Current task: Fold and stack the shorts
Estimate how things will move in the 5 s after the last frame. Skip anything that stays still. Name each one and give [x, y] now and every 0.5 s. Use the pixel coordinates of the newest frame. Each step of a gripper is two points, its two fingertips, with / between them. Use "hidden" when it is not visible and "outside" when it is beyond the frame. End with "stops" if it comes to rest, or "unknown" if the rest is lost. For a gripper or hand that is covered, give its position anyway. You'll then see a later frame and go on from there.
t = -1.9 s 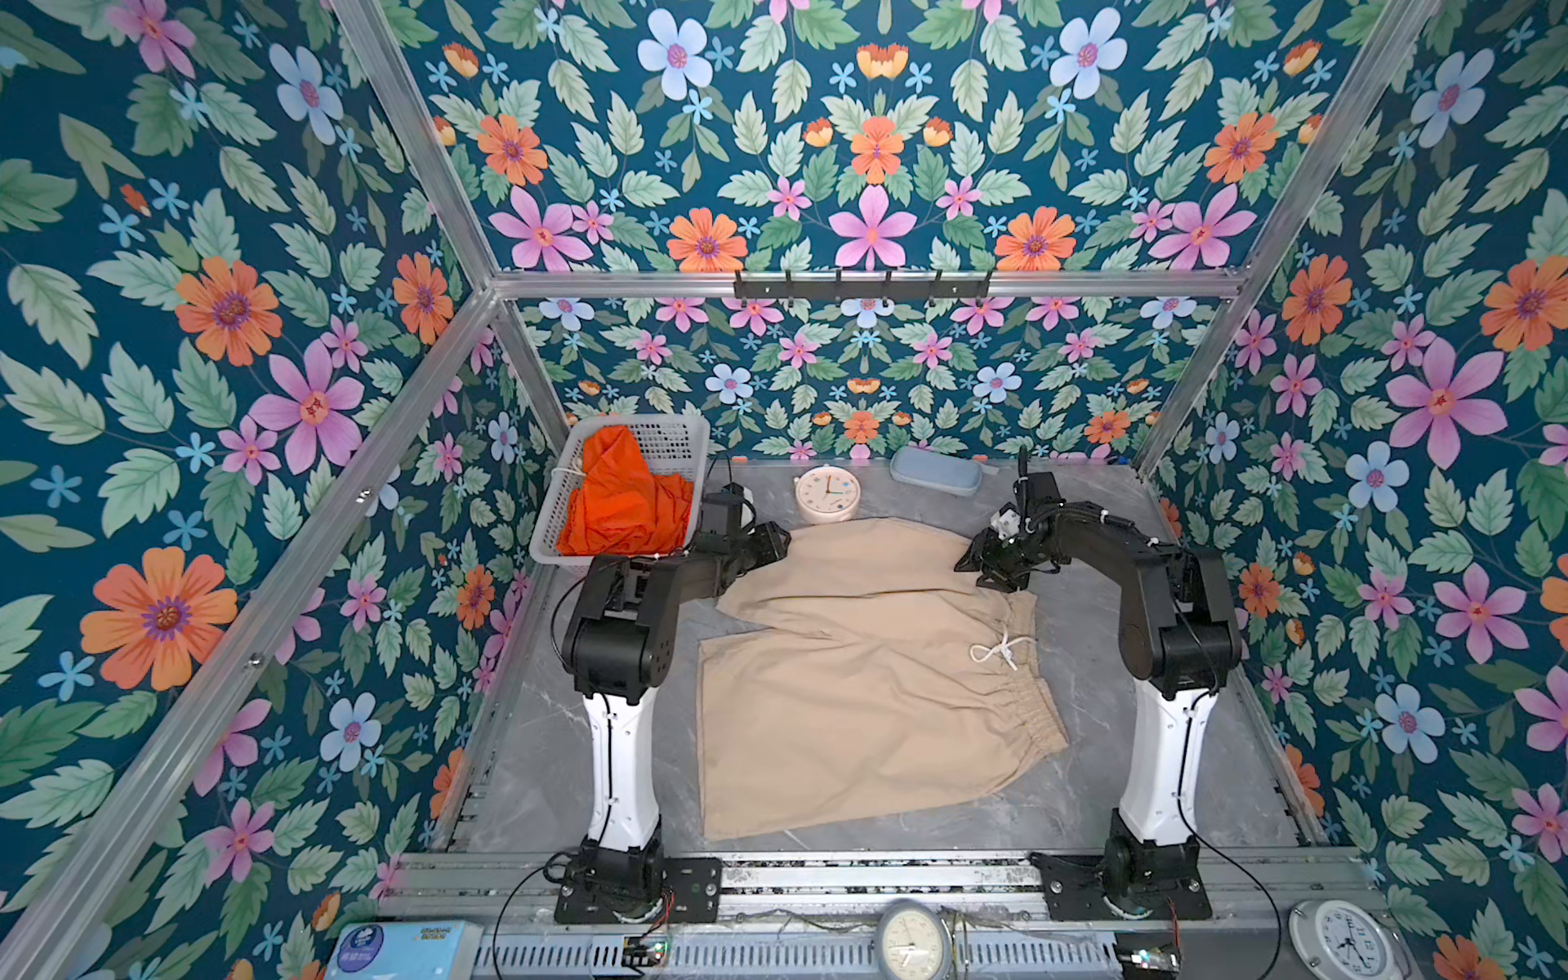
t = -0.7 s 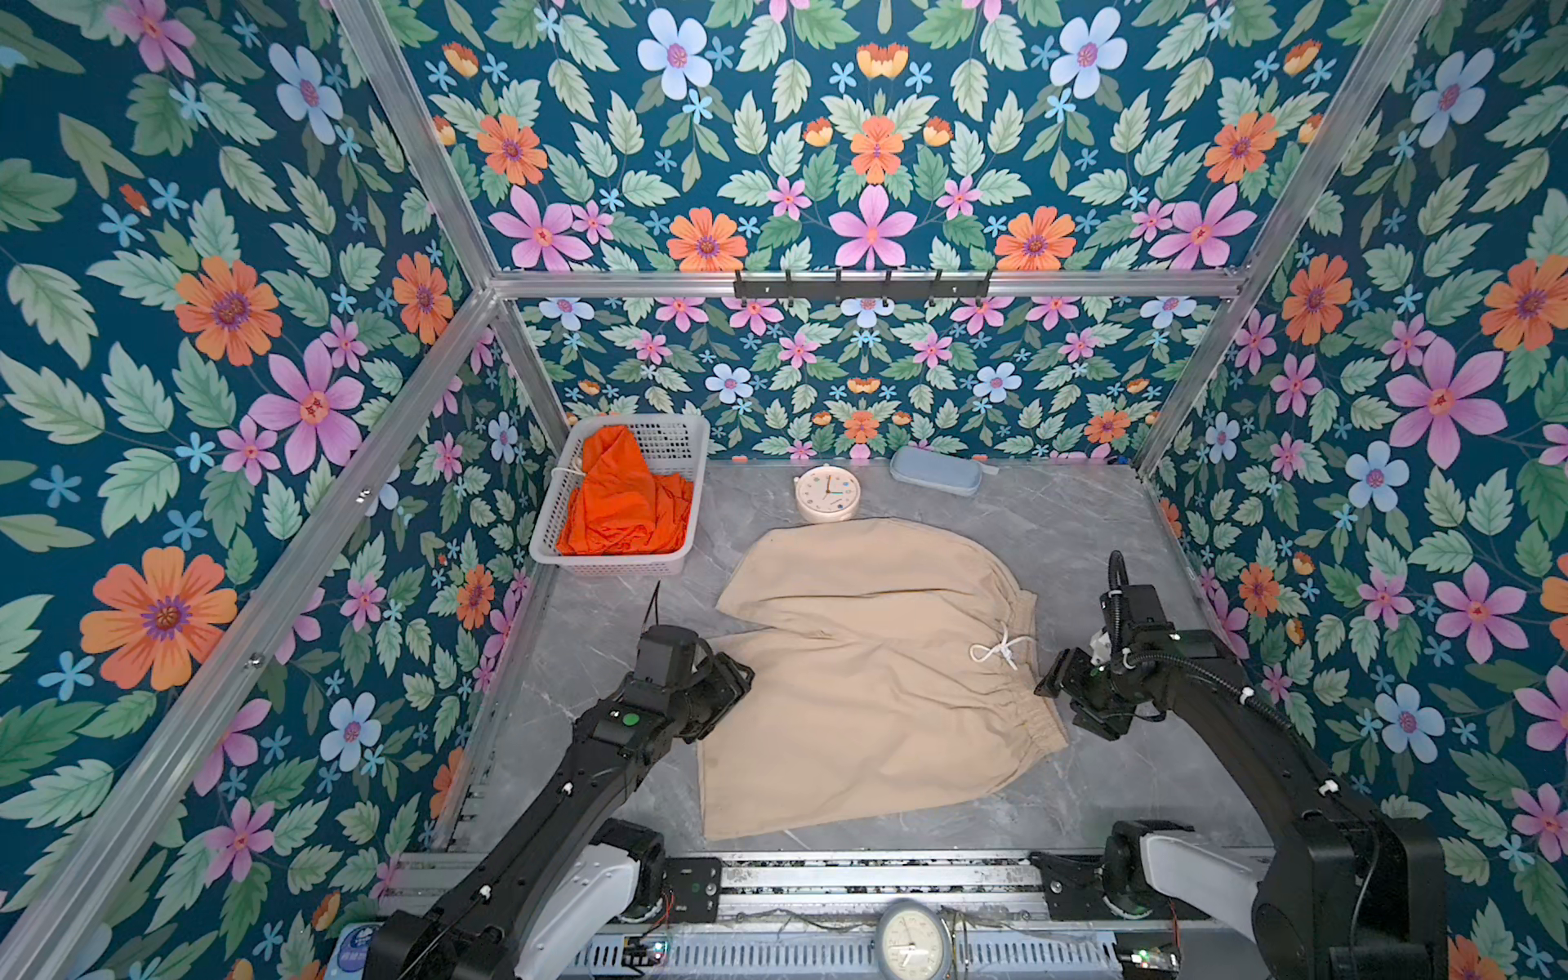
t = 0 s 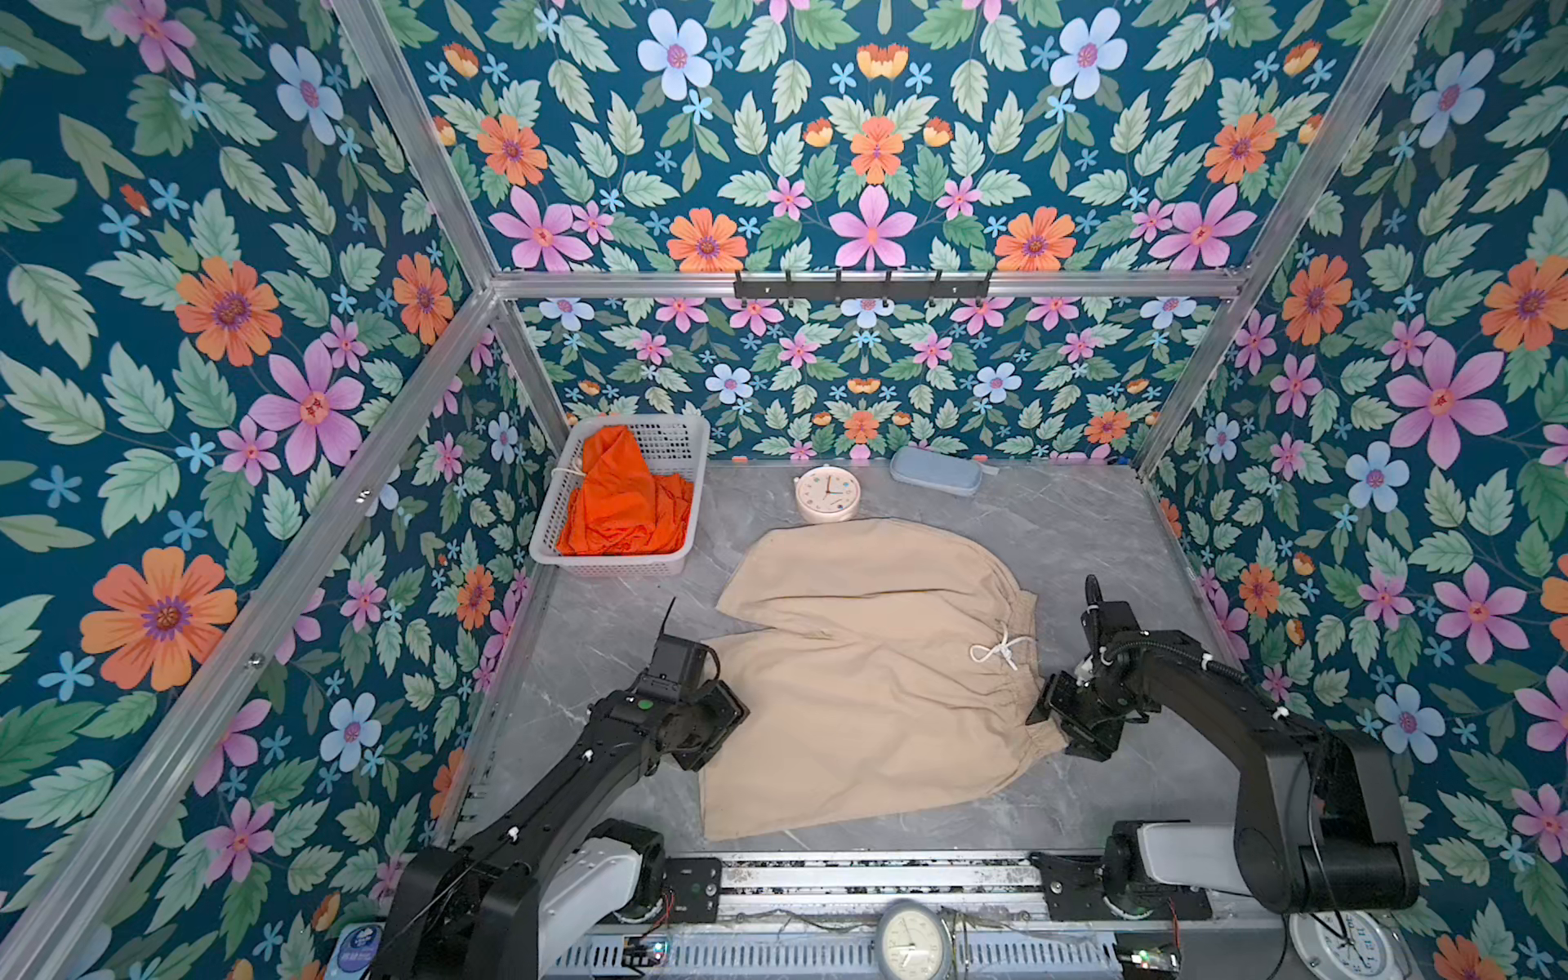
beige drawstring shorts: [867, 676] [862, 671] [863, 663] [858, 659] [858, 659] [858, 659] [858, 655] [858, 644] [821, 671] [823, 661] [834, 651]
robot's left gripper: [720, 743]/[748, 713] [720, 726]/[747, 698] [719, 683]/[747, 659] [697, 712]/[721, 681] [694, 796]/[709, 759] [682, 800]/[696, 773] [674, 748]/[675, 747] [600, 664]/[601, 663] [575, 646]/[576, 646] [645, 546]/[646, 546] [709, 496]/[710, 496]
robot's right gripper: [1027, 722]/[1063, 749] [1025, 730]/[1033, 735] [1016, 728]/[1017, 730] [1011, 719]/[1013, 721] [1008, 712]/[1010, 714] [1008, 710]/[1010, 712] [1013, 721]/[1015, 723] [993, 751]/[995, 752] [989, 782]/[991, 783] [977, 786]/[980, 789] [982, 764]/[984, 767]

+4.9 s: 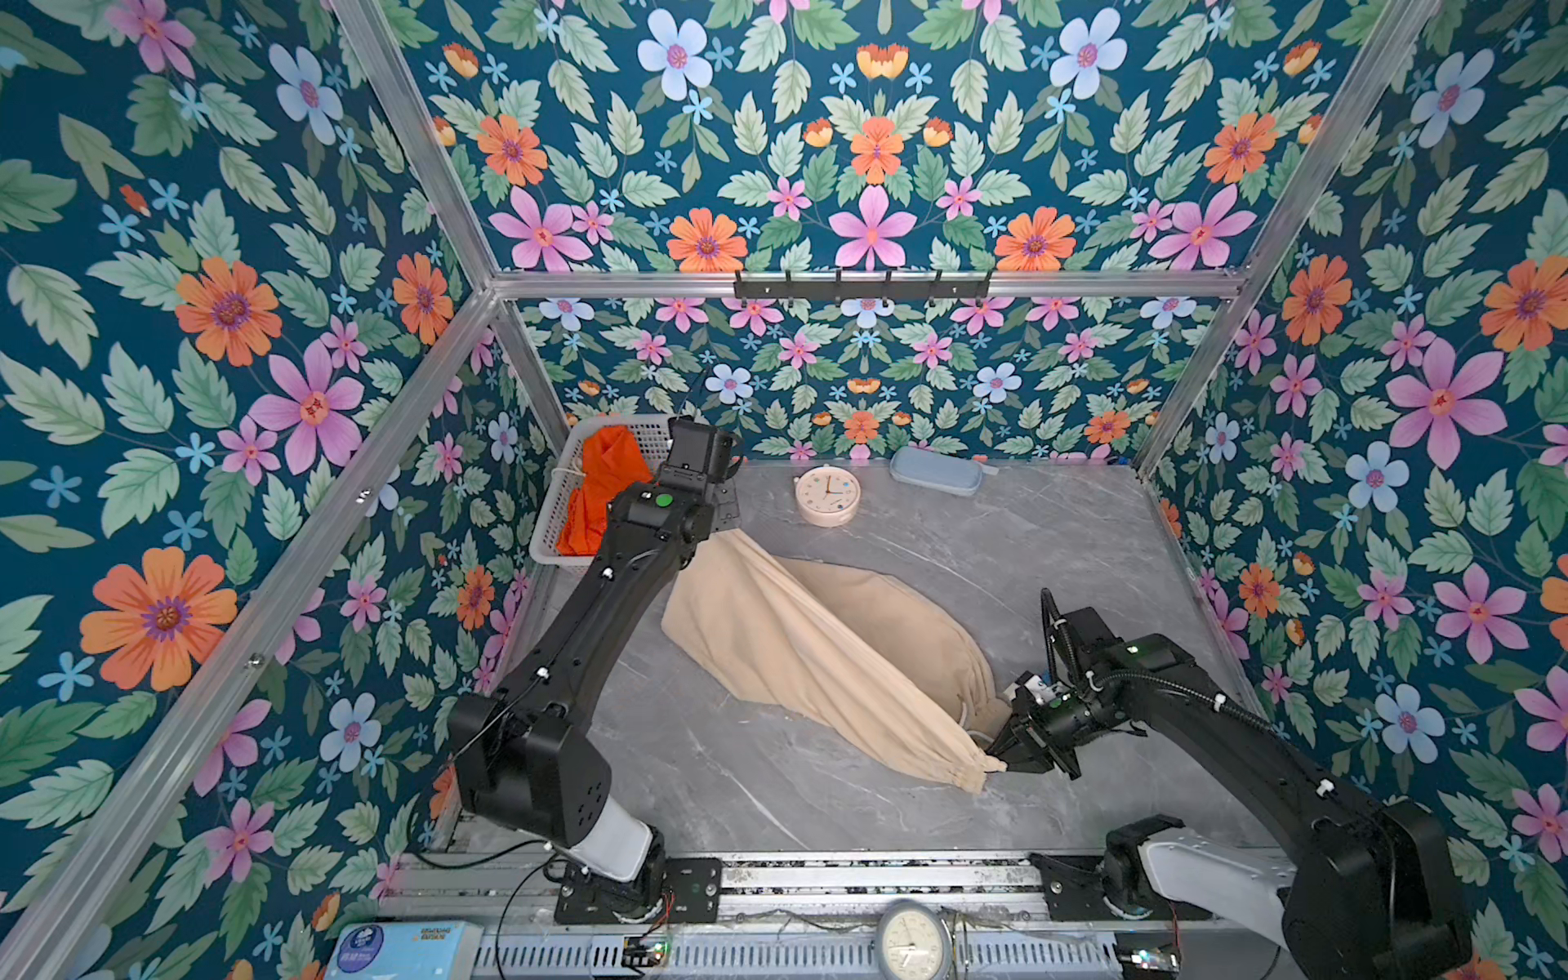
beige drawstring shorts: [833, 652] [838, 647] [848, 647] [854, 647] [857, 644] [866, 639] [877, 638] [884, 640] [890, 643] [889, 644] [877, 643]
robot's left gripper: [699, 502]/[700, 502] [737, 487]/[737, 487] [776, 481]/[777, 481] [779, 476]/[812, 476] [771, 522]/[806, 522] [762, 587]/[793, 585] [754, 641]/[785, 632] [711, 653]/[739, 633] [720, 686]/[745, 661] [734, 669]/[742, 661] [710, 698]/[713, 695]
robot's right gripper: [982, 767]/[984, 770] [982, 753]/[984, 756] [986, 744]/[988, 749] [1001, 722]/[1014, 754] [1010, 692]/[1031, 720] [948, 717]/[970, 738] [1008, 682]/[1030, 705] [981, 658]/[1004, 674] [976, 670]/[999, 686] [974, 678]/[998, 693] [959, 665]/[982, 680]

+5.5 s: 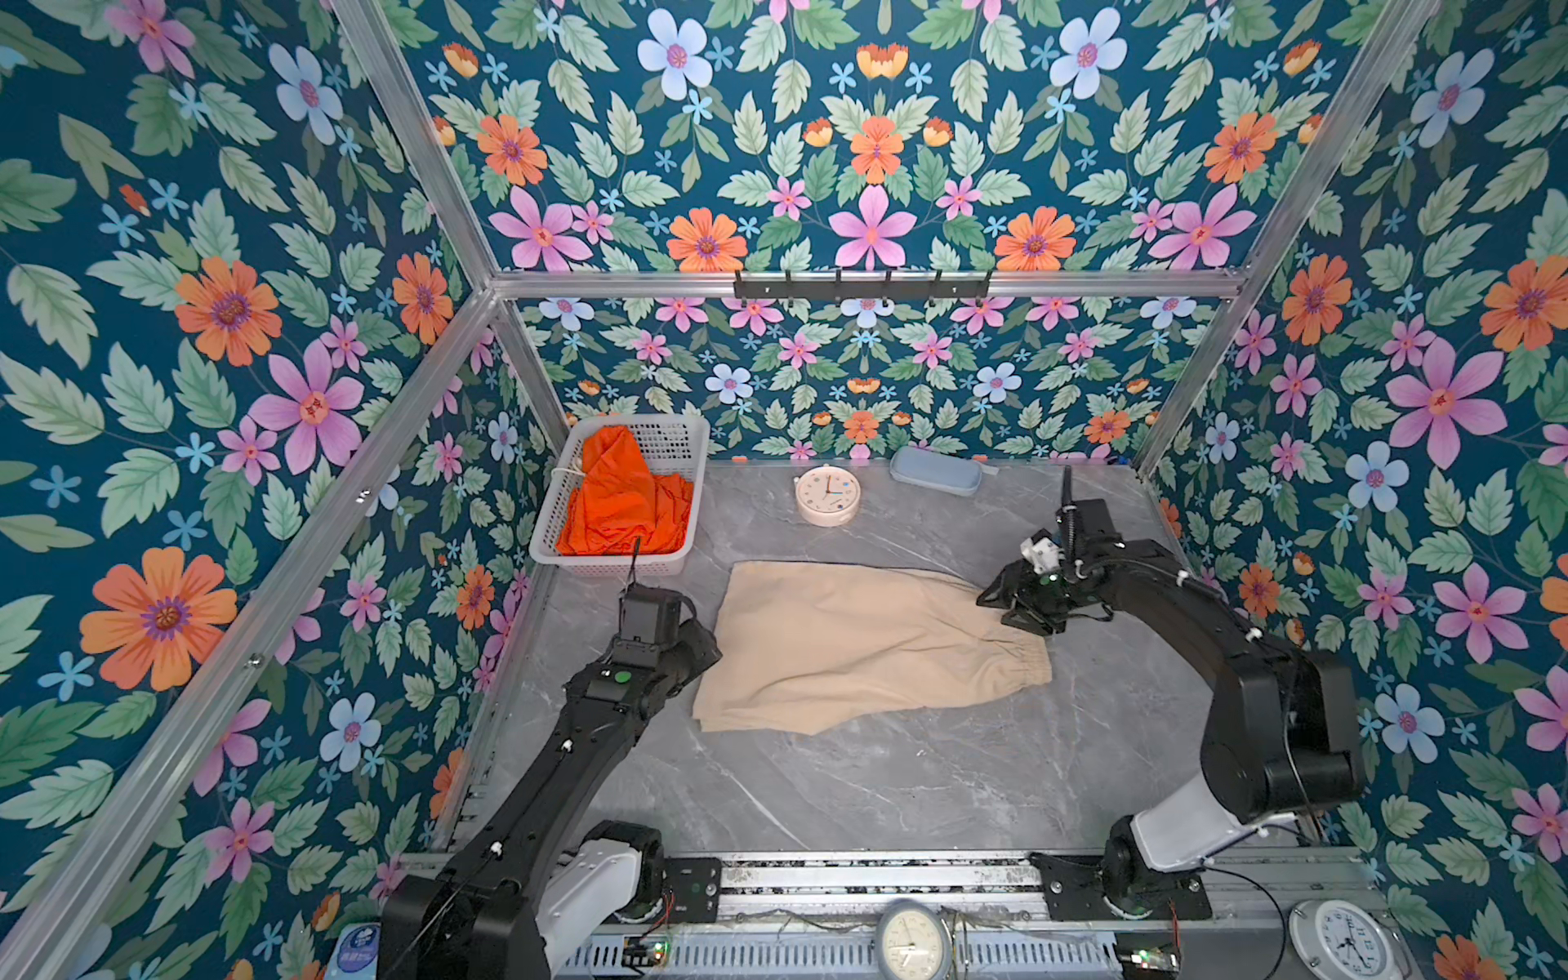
beige drawstring shorts: [865, 642] [865, 642] [865, 642] [863, 640] [866, 639] [869, 639] [886, 643] [922, 640] [952, 637] stops
robot's left gripper: [691, 654]/[716, 637] [890, 583]/[919, 609] [1024, 642]/[1027, 685] [1011, 653]/[1014, 670] [1020, 633]/[1025, 646] [1023, 637]/[1028, 652] [986, 596]/[1003, 625] [932, 602]/[948, 620] [977, 610]/[991, 628] [940, 572]/[962, 586] [819, 628]/[840, 626]
robot's right gripper: [980, 601]/[1002, 619] [1084, 623]/[1093, 650] [1093, 634]/[1099, 663] [1088, 638]/[1094, 673] [1049, 620]/[1050, 661] [1022, 610]/[1020, 652] [1028, 615]/[1029, 623] [1058, 576]/[1062, 582] [1066, 549]/[1070, 554] [1041, 547]/[1047, 550] [999, 552]/[1006, 554]

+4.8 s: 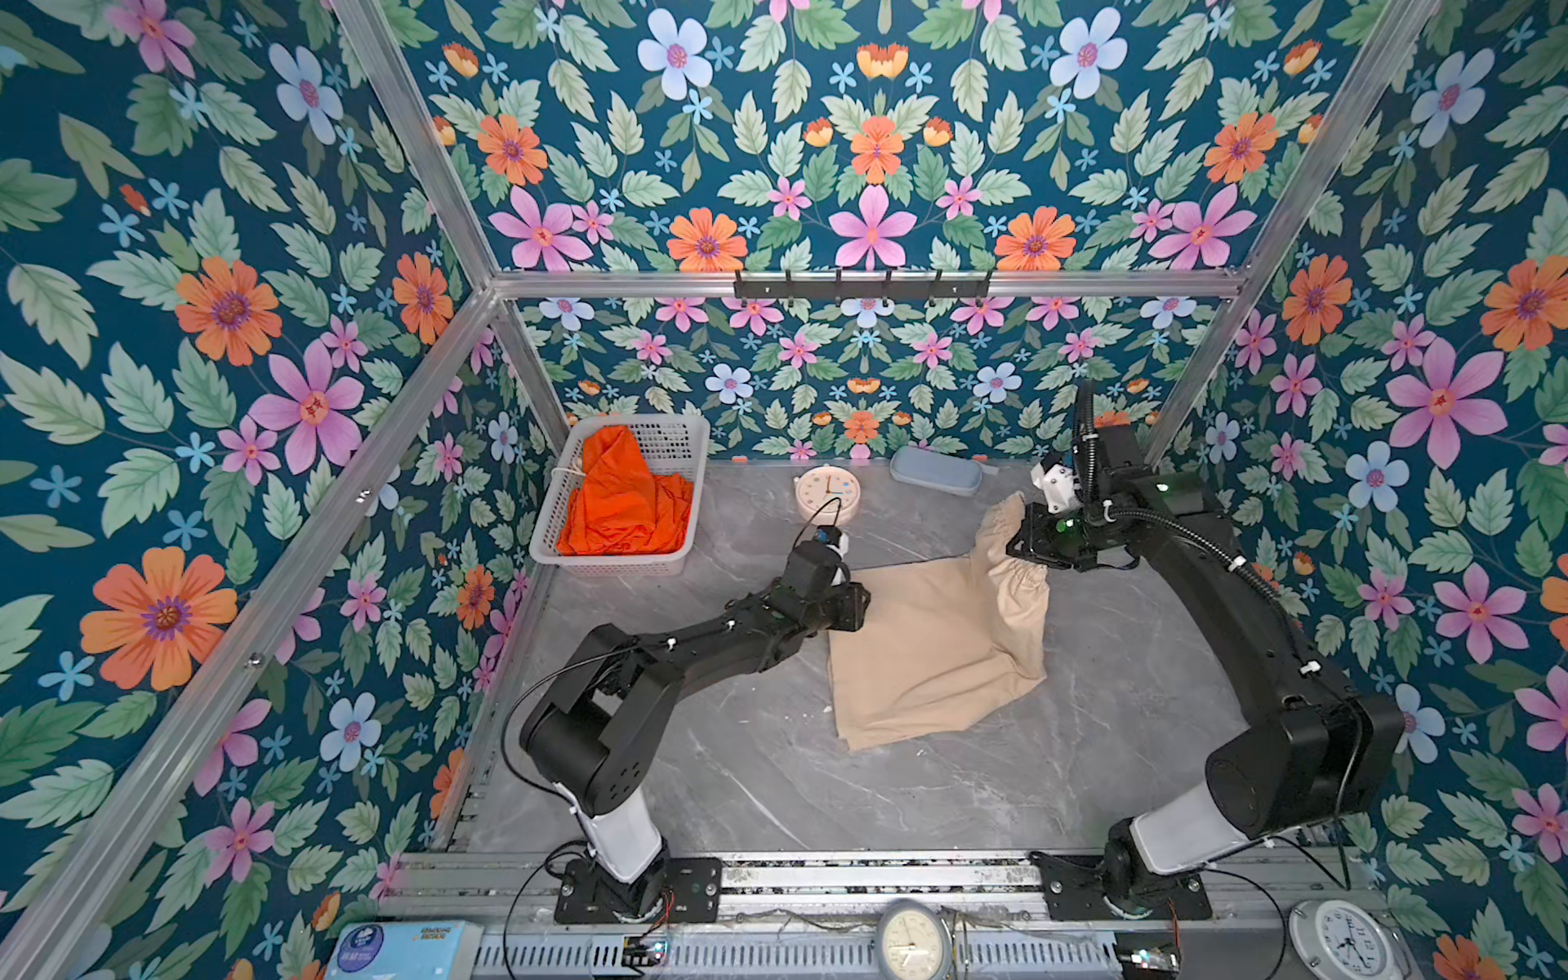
beige drawstring shorts: [943, 635] [933, 640] [921, 655] [919, 657] [919, 656] [921, 652] [923, 648] [928, 643] [966, 616] [1014, 584] [1069, 559]
robot's left gripper: [845, 597]/[869, 598] [818, 656]/[833, 652] [831, 649]/[839, 647] [831, 648]/[841, 645] [793, 627]/[815, 620] [846, 609]/[860, 606] [837, 639]/[850, 637] [843, 633]/[856, 631] [838, 626]/[857, 623] [789, 611]/[811, 607] [786, 602]/[808, 598]
robot's right gripper: [1010, 549]/[1017, 551] [974, 560]/[981, 560] [894, 602]/[900, 600] [861, 638]/[876, 636] [849, 607]/[887, 608] [913, 617]/[945, 628] [988, 610]/[1011, 633] [977, 626]/[998, 649] [987, 623]/[989, 625] [1067, 564]/[1071, 565] [1127, 542]/[1133, 544]

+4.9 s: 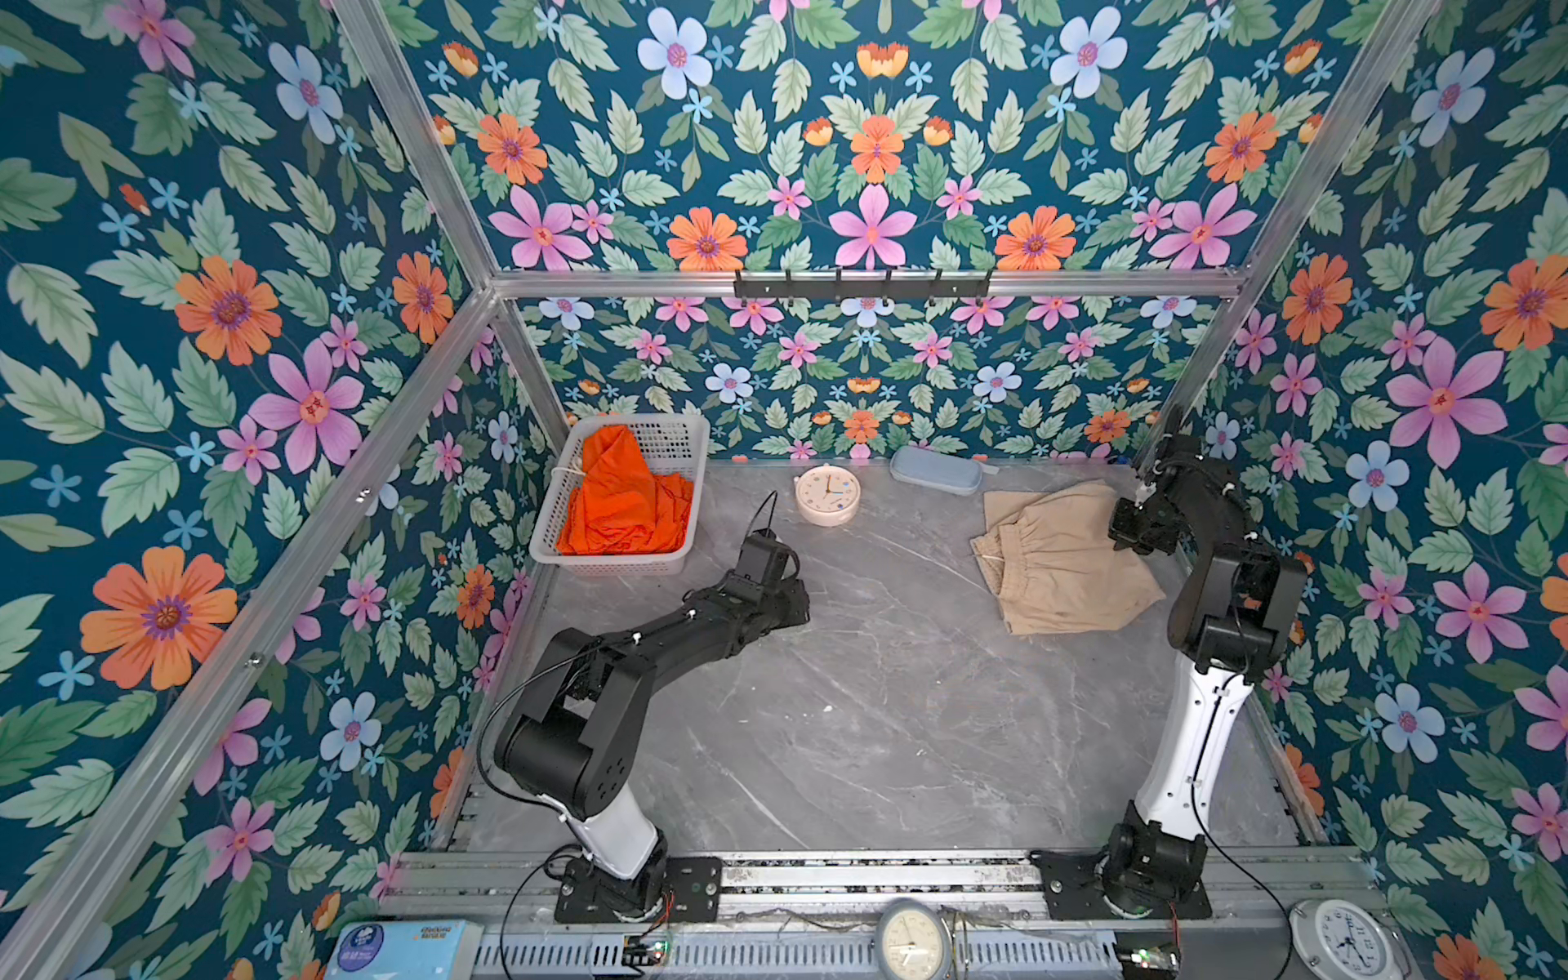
orange shorts: [622, 500] [622, 500] [622, 500] [623, 500] [637, 499] [685, 495] [733, 491] [812, 578] [801, 587] [798, 586] [812, 593]
robot's left gripper: [785, 604]/[807, 601] [788, 590]/[811, 587] [689, 515]/[725, 505] [595, 515]/[638, 498] [622, 505]/[622, 505] [640, 397]/[643, 397] [752, 411]/[755, 411] [804, 510]/[844, 531] [703, 561]/[743, 555] [691, 563]/[729, 552] [714, 551]/[745, 550]
robot's right gripper: [1119, 546]/[1124, 549] [1148, 505]/[1181, 515] [1062, 508]/[1096, 514] [952, 556]/[985, 556] [947, 571]/[981, 572] [950, 545]/[983, 549] [955, 541]/[987, 546] [945, 565]/[983, 571] [838, 610]/[876, 597] [794, 619]/[825, 596] [851, 614]/[854, 609]

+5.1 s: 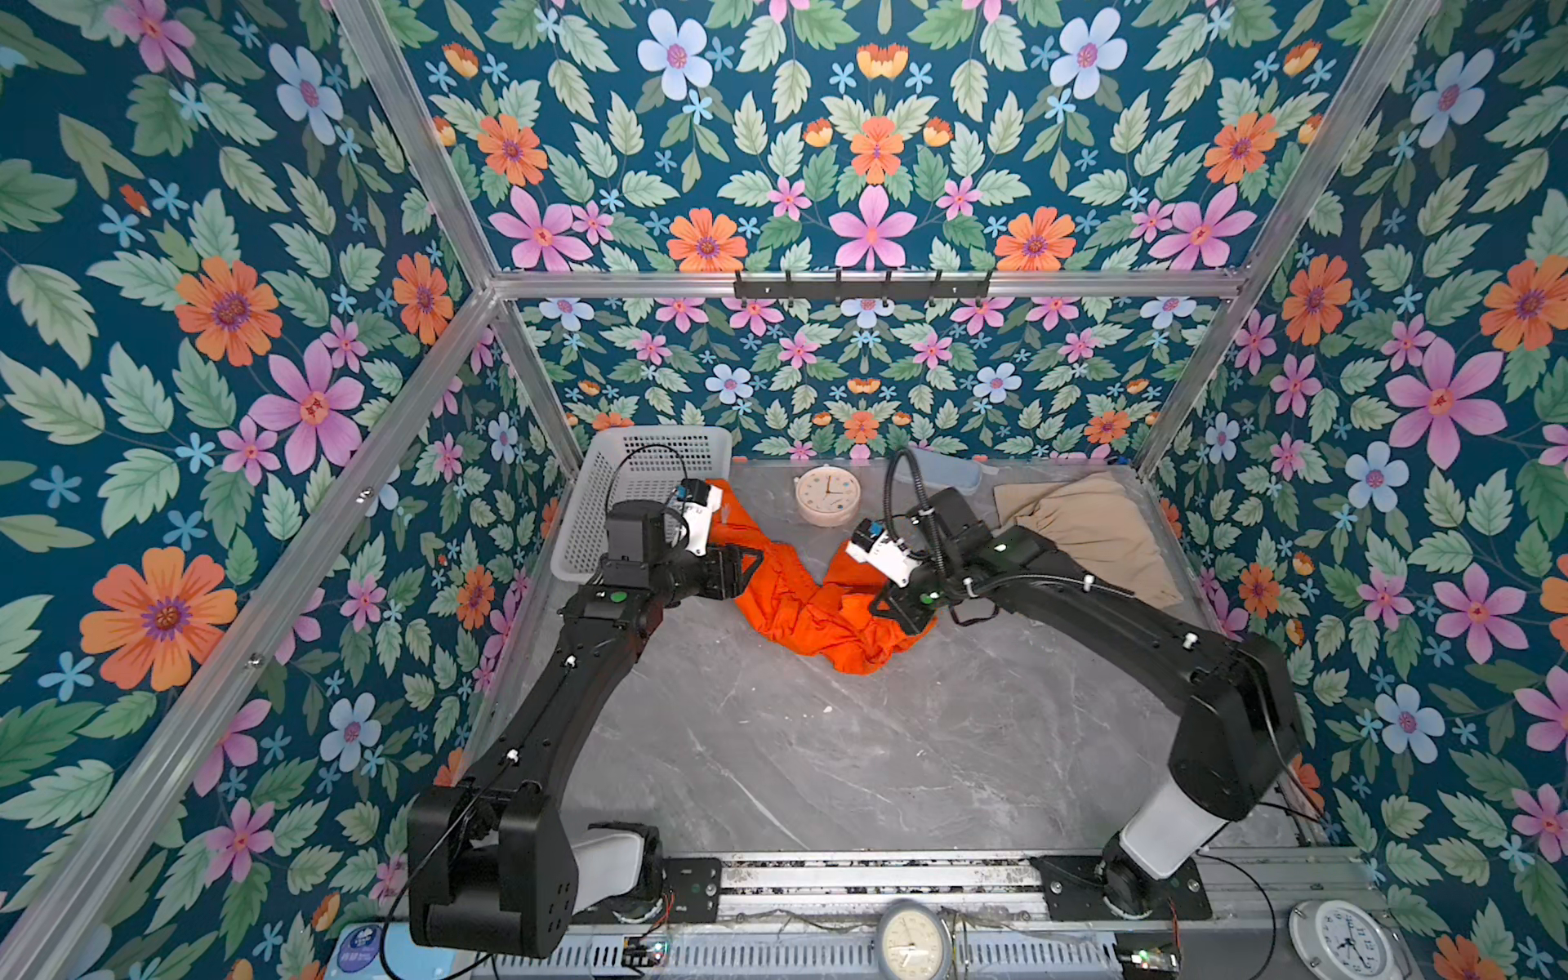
orange shorts: [816, 595] [855, 617] [860, 627] [860, 627] [865, 611] [857, 568] [838, 526] [855, 595] [874, 615] stops
robot's left gripper: [734, 550]/[765, 555] [825, 602]/[841, 635] [854, 623]/[864, 655] [873, 627]/[876, 653] [857, 610]/[858, 614] [795, 486]/[799, 489] [787, 451]/[791, 455] [879, 609]/[898, 637] [834, 586]/[868, 612] [851, 545]/[877, 568] [847, 584]/[863, 605]
robot's right gripper: [873, 609]/[875, 607] [925, 681]/[924, 677] [934, 701]/[933, 697] [930, 700]/[929, 696] [946, 628]/[947, 625] [951, 502]/[952, 500] [916, 397]/[918, 396] [956, 549]/[972, 553] [970, 600]/[1002, 626] [949, 632]/[983, 663] [947, 630]/[978, 661]

